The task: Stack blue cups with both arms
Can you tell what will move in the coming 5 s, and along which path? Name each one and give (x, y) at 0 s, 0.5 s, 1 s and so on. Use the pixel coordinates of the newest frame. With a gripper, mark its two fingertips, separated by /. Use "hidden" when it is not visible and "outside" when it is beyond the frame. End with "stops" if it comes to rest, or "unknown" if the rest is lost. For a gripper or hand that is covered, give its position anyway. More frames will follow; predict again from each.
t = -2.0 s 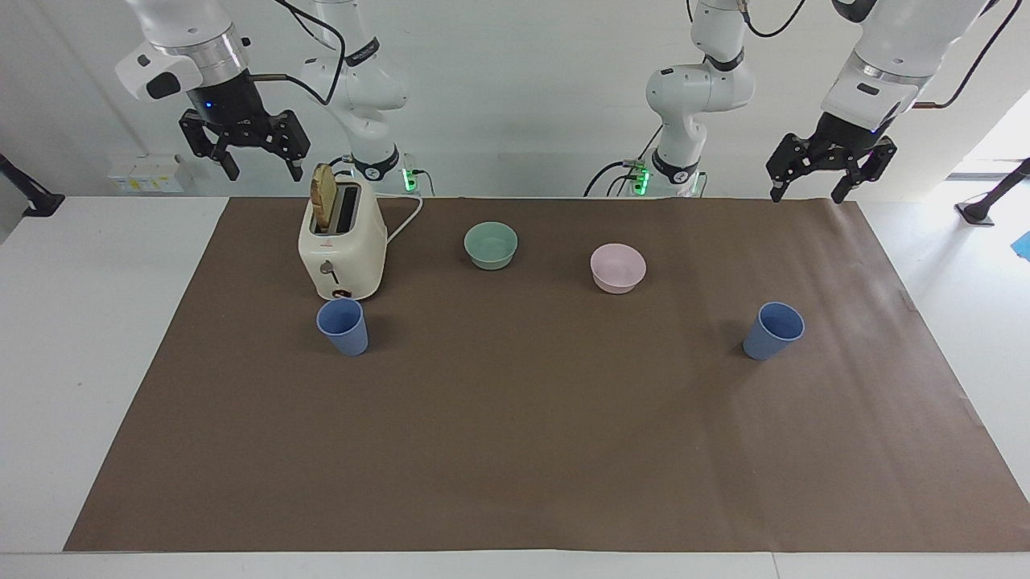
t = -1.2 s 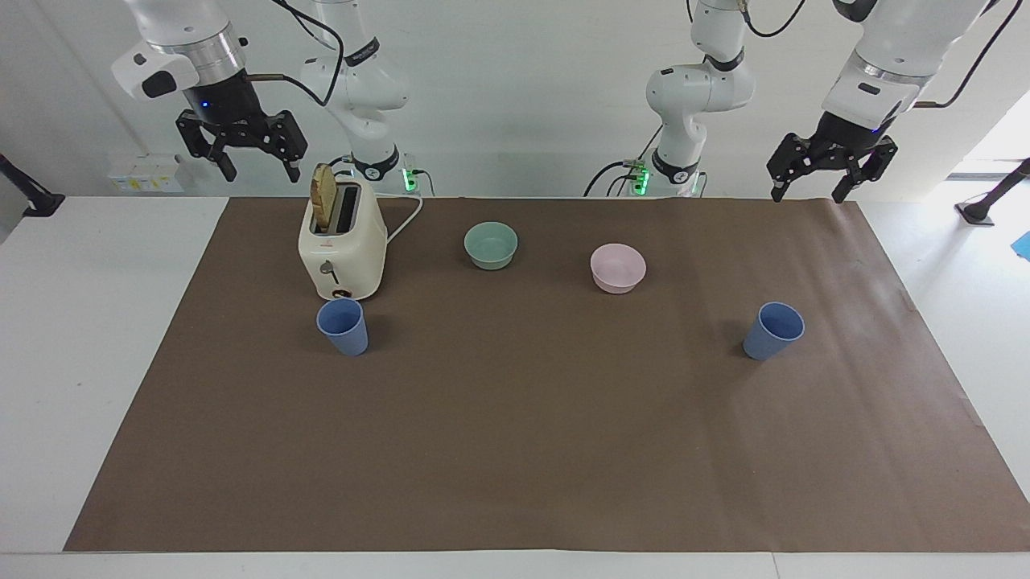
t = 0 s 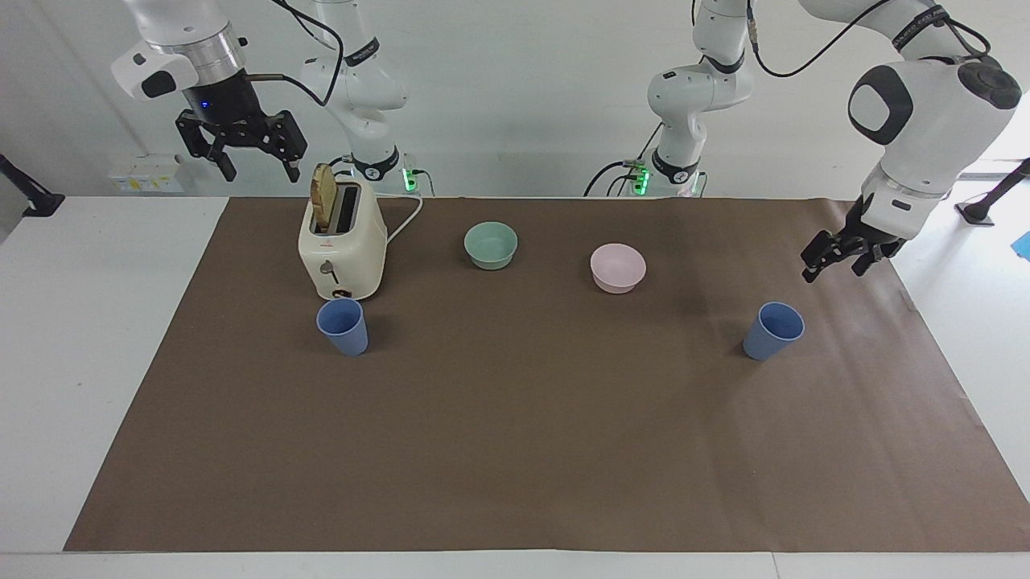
blue cup: (774, 330) (774, 330) (774, 330) (775, 330) (783, 333) (737, 326) (615, 316) (559, 325) (549, 321) stops
robot's left gripper: (811, 278)/(857, 272) (785, 317)/(826, 310) (775, 324)/(813, 317) (790, 327)/(797, 326) (807, 323)/(809, 322) (697, 313)/(699, 313) (598, 315)/(600, 315) (570, 321)/(572, 320) (562, 319)/(570, 319) (592, 328)/(633, 319) (693, 301)/(740, 295)
robot's right gripper: (234, 177)/(293, 179) (234, 177)/(293, 179) (234, 177)/(293, 179) (234, 177)/(293, 179) (234, 177)/(293, 179) (234, 177)/(293, 179) (234, 177)/(293, 179) (234, 177)/(293, 179) (234, 177)/(293, 179) (240, 190)/(298, 191) (262, 254)/(315, 255)

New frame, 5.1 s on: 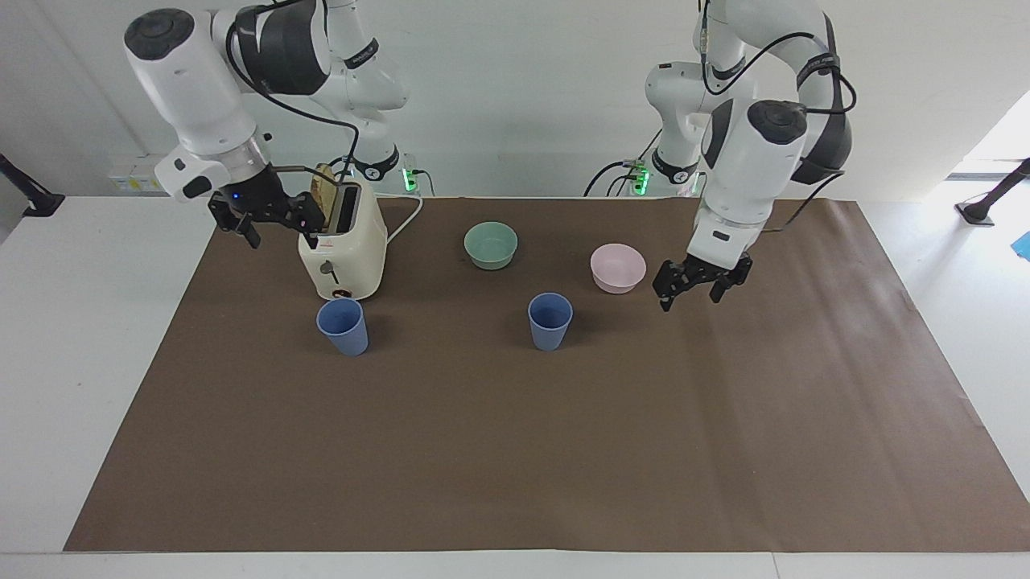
blue cup: (343, 326) (343, 326) (343, 326) (343, 327) (347, 329) (367, 325) (423, 316) (479, 307) (518, 298) (554, 296) (556, 304)
robot's left gripper: (703, 298)/(751, 292) (743, 267)/(796, 266) (767, 226)/(823, 226) (771, 221)/(828, 221) stops
robot's right gripper: (266, 263)/(318, 264) (287, 317)/(334, 318) (292, 325)/(338, 326) (315, 330)/(335, 331) (325, 332)/(327, 332) (354, 321)/(357, 321) (413, 313)/(415, 313) (474, 298)/(477, 298) (526, 289)/(529, 289) (528, 301)/(531, 301) (531, 302)/(534, 301)

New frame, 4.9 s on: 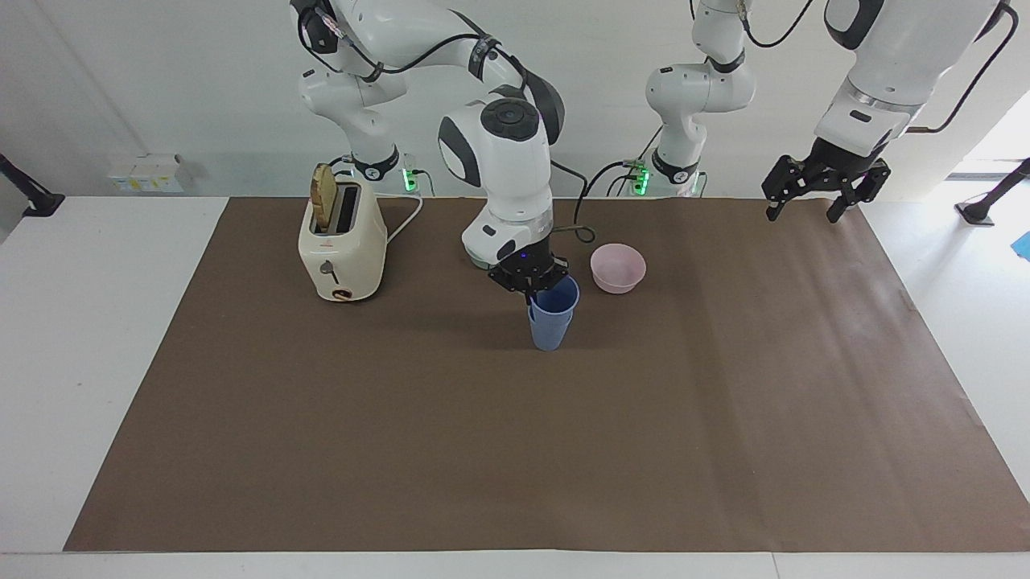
robot's right gripper: (529, 303)/(532, 303) (537, 295)/(539, 295) (534, 296)/(536, 296) (529, 305)/(532, 305) (530, 310)/(532, 310) (528, 313)/(532, 313) (516, 312)/(543, 313) (486, 302)/(535, 304) (400, 278)/(456, 278) (307, 244)/(367, 245) (298, 212)/(360, 212)

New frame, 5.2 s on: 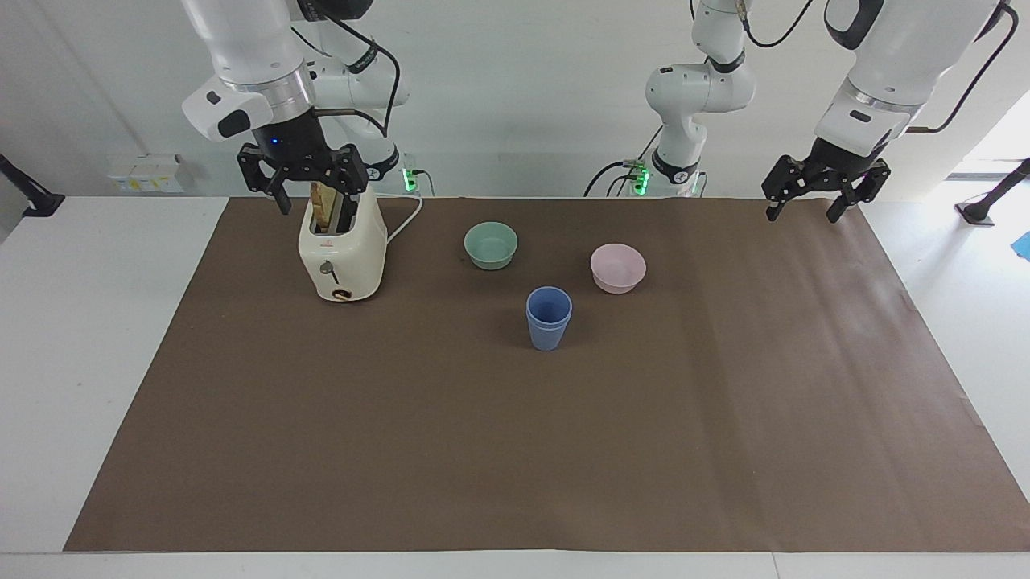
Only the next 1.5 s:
robot's right gripper: (284, 210)/(345, 211) (264, 196)/(324, 199) (264, 182)/(324, 186) (260, 183)/(320, 187)

